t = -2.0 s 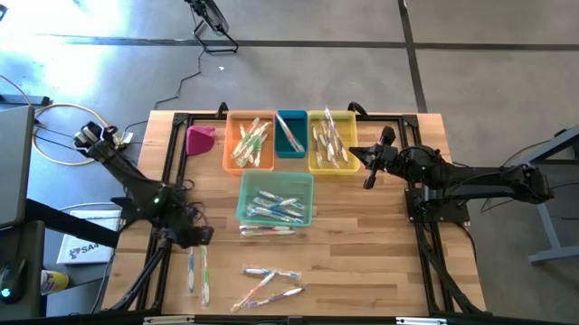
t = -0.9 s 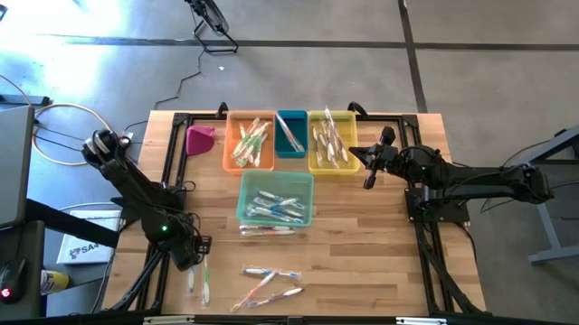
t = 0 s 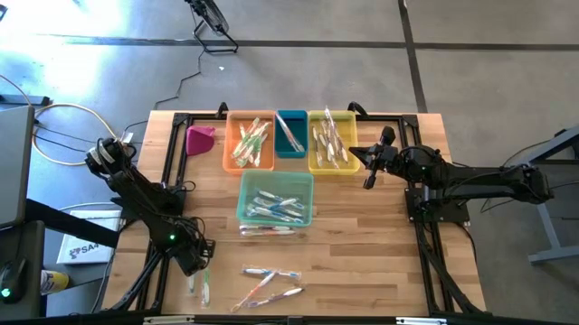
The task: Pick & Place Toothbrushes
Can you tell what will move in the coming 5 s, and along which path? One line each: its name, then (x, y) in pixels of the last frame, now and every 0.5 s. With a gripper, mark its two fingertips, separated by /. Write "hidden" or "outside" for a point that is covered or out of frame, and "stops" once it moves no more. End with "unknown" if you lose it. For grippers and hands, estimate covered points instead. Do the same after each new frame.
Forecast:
wrapped blue toothbrush: (191, 268) (190, 265) (194, 251) (198, 237) (209, 224) (217, 216) (227, 222) (243, 217) (252, 201) (261, 192) (267, 190)
robot's left gripper: (188, 249)/(197, 251) (192, 250)/(193, 250) (192, 241)/(192, 241) (200, 221)/(201, 221) (211, 204)/(211, 204) (218, 198)/(219, 198) (225, 207)/(225, 207) (250, 208)/(250, 208) (256, 186)/(256, 186) (260, 181)/(260, 181) (278, 183)/(278, 183)

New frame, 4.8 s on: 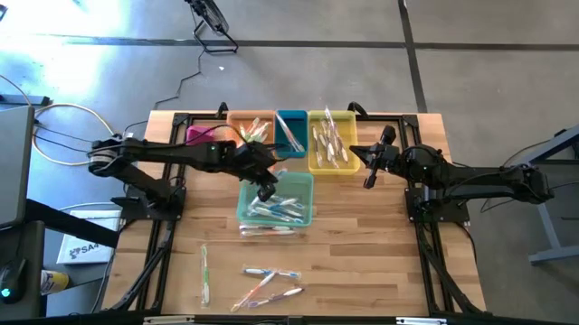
robot's left gripper: (276, 179)/(276, 179) (280, 187)/(280, 187) (282, 185)/(283, 188) (280, 183)/(283, 188) (277, 179)/(281, 185) (279, 183)/(282, 189) (277, 186)/(280, 192) (272, 182)/(275, 188) (262, 182)/(266, 188) (255, 183)/(256, 185) (247, 187)/(247, 188)

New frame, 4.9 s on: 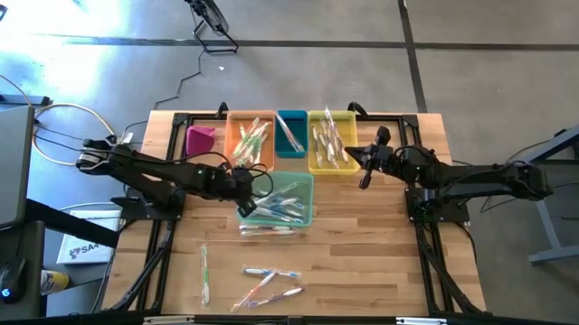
robot's left gripper: (249, 188)/(250, 188) (236, 195)/(236, 195) (215, 211)/(215, 211) (200, 239)/(200, 239) (197, 252)/(198, 252) (195, 251)/(202, 251) (198, 251)/(207, 251) (201, 253)/(210, 253) stops

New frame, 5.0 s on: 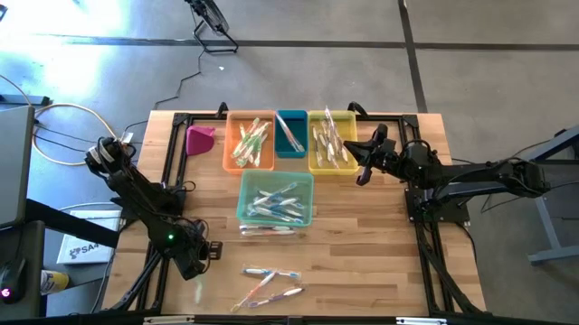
wrapped green toothbrush: (200, 274) (211, 257) (222, 239) (234, 210) (247, 176) (244, 144) (246, 134) (251, 134) (254, 136) stops
robot's left gripper: (205, 253)/(208, 253) (214, 249)/(216, 249) (226, 225)/(227, 225) (238, 190)/(239, 191) (250, 158)/(252, 159) (245, 125)/(246, 126) (247, 110)/(248, 111) (251, 116)/(253, 117) (249, 118)/(255, 119) stops

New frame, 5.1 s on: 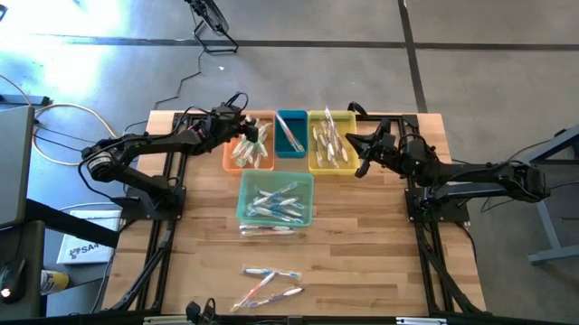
robot's left gripper: (246, 116)/(256, 120) (249, 118)/(259, 123) (265, 132)/(271, 141) (255, 134)/(263, 144) (248, 152)/(254, 163) (250, 166)/(254, 178) (253, 177)/(254, 188) (256, 180)/(254, 191) (266, 203)/(268, 216) (269, 218)/(272, 231) (262, 245)/(266, 258)

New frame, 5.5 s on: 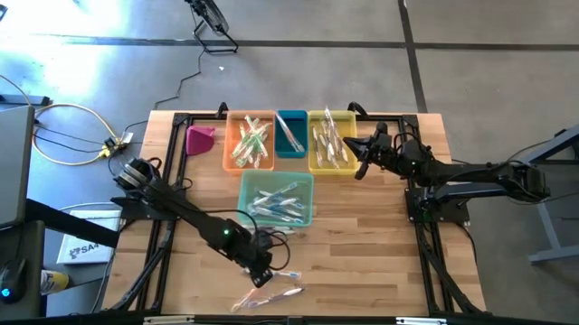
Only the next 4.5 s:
wrapped orange toothbrush: (254, 291) (254, 291) (254, 291) (254, 291) (254, 291) (254, 290) (254, 290) (254, 290) (266, 264) (280, 218)
robot's left gripper: (258, 259)/(264, 270) (258, 272)/(265, 282) (258, 280)/(266, 291) (264, 281)/(271, 292) (264, 281)/(270, 289) (265, 282)/(267, 285) (264, 283)/(266, 286) (267, 285)/(267, 286) (279, 260)/(280, 261) (292, 220)/(292, 221)

